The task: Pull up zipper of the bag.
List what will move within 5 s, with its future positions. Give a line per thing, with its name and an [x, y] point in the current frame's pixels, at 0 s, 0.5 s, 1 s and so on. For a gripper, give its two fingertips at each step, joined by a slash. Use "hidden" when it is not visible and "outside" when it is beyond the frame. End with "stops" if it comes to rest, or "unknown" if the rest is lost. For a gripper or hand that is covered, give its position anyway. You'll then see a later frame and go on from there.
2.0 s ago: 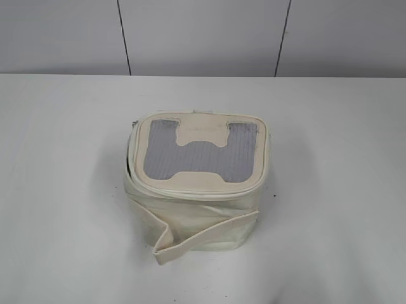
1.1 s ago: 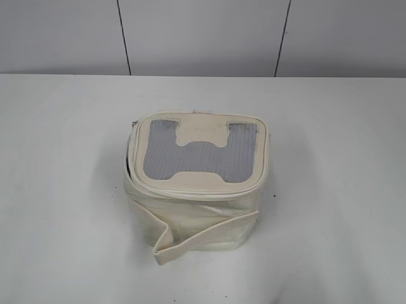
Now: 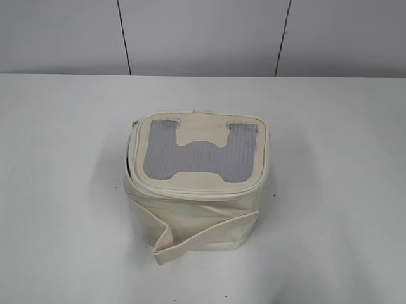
metal ring zipper pull: [134, 127] [134, 127] [134, 127] [134, 127] [134, 127] [134, 127] [134, 127] [127, 137] stops
robot's left gripper: outside outside outside/[16, 86] [60, 127]/[74, 124] [77, 117]/[89, 114] [91, 112]/[102, 109] [100, 122]/[112, 122] [99, 123]/[111, 122] [95, 120]/[109, 120] [97, 136]/[112, 138] [110, 134]/[125, 136]
robot's right gripper: outside outside [394, 40]/outside [288, 12]/outside [183, 63]/[193, 51] [158, 114]/[166, 102] [153, 129]/[161, 118] [157, 133]/[161, 128] stops

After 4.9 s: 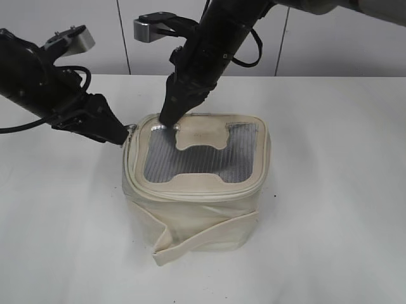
cream fabric bag with mesh lid: [197, 182] [197, 182] [197, 182] [196, 183] [195, 183] [195, 182] [195, 181] [197, 180] [200, 178] [203, 177] [196, 173]
metal ring zipper pull: [126, 135] [125, 134] [124, 133] [122, 139] [118, 147] [114, 161] [111, 175] [114, 183] [122, 185] [131, 187] [121, 179]
robot's left gripper: [109, 138]/[125, 140] [120, 145]/[132, 147] [123, 153]/[123, 153] [117, 162]/[117, 162] [112, 171]/[112, 171] [116, 174]/[116, 174] [107, 179]/[107, 179] [109, 209]/[109, 209] [162, 229]/[162, 229] [149, 226]/[149, 226] [117, 191]/[117, 191]
robot's right gripper: [158, 130]/[159, 129] [158, 130]/[160, 129] [158, 130]/[159, 129] [158, 130]/[159, 129] [157, 131]/[158, 130] [155, 127]/[156, 126] [153, 128]/[155, 126] [158, 124]/[160, 123] [158, 125]/[159, 124] [158, 125]/[159, 124] [154, 114]/[155, 114]

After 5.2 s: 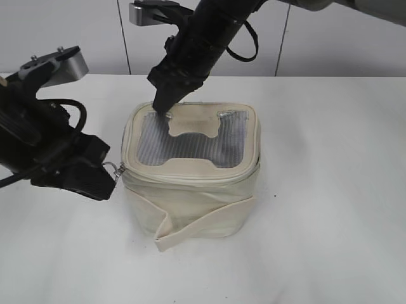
metal ring zipper pull: [112, 172] [110, 183] [139, 194] [168, 199] [196, 199] [204, 200] [183, 209] [176, 206] [184, 206] stops
robot's left gripper: [109, 191]/[109, 191] [103, 205]/[103, 205] [138, 214]/[138, 214] [171, 217]/[171, 217] [212, 216]/[212, 216] [227, 218]/[227, 218] [223, 230]/[237, 235] [158, 133]/[184, 135] [102, 97]/[126, 96] [150, 65]/[170, 68] [195, 67]/[210, 71]
robot's right gripper: [153, 112]/[154, 111] [149, 112]/[150, 112] [149, 114]/[151, 113] [150, 113]/[151, 112] [151, 114]/[152, 114] [151, 115]/[152, 114] [150, 112]/[153, 111] [141, 95]/[160, 90] [190, 73]/[210, 70] [230, 39]/[250, 38] [267, 68]/[288, 65]

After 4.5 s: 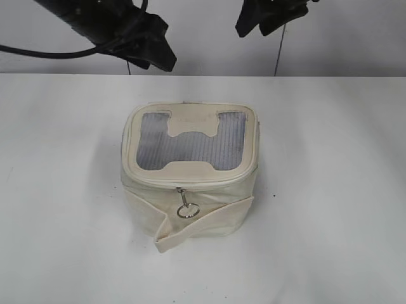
robot's left gripper: [152, 64]/[172, 66] [196, 68]/[211, 72] [218, 90]/[231, 94] [232, 107]/[245, 112] [237, 119]/[243, 121] [232, 116]/[235, 117] stops
robot's right gripper: [231, 38]/[252, 38] [268, 70]/[289, 67] [301, 117]/[322, 112] [299, 122]/[321, 119] [298, 121]/[320, 118] [298, 130]/[319, 126] [274, 164]/[289, 155] [277, 139]/[291, 133] [283, 140]/[294, 133] [252, 167]/[264, 156] [247, 158]/[259, 146]

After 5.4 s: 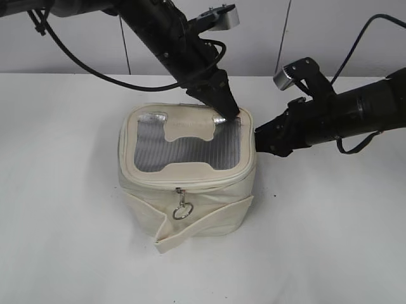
metal ring zipper pull: [183, 205] [183, 205] [182, 206] [182, 207] [181, 210] [177, 209] [147, 201] [168, 210] [171, 208] stops
metal ring zipper pull: hidden [256, 141] [261, 149] [268, 162] [268, 191] [195, 202] [165, 210] [184, 214] [180, 205] stops
robot's left gripper: [233, 114]/[235, 116] [233, 114]/[235, 115] [233, 114]/[235, 116] [233, 115]/[236, 116] [235, 117]/[238, 118] [235, 117]/[238, 118] [234, 119]/[237, 120] [233, 115]/[238, 117] [193, 71]/[204, 77] [70, 12]/[88, 15] outside
robot's right gripper: [241, 150]/[251, 141] [248, 149]/[248, 149] [263, 164]/[263, 164] [277, 180]/[277, 180] [282, 213]/[282, 212] [192, 227]/[193, 226] [144, 221]/[145, 219] [167, 200]/[197, 170] [235, 127]/[270, 118] [356, 94]/[397, 93] outside

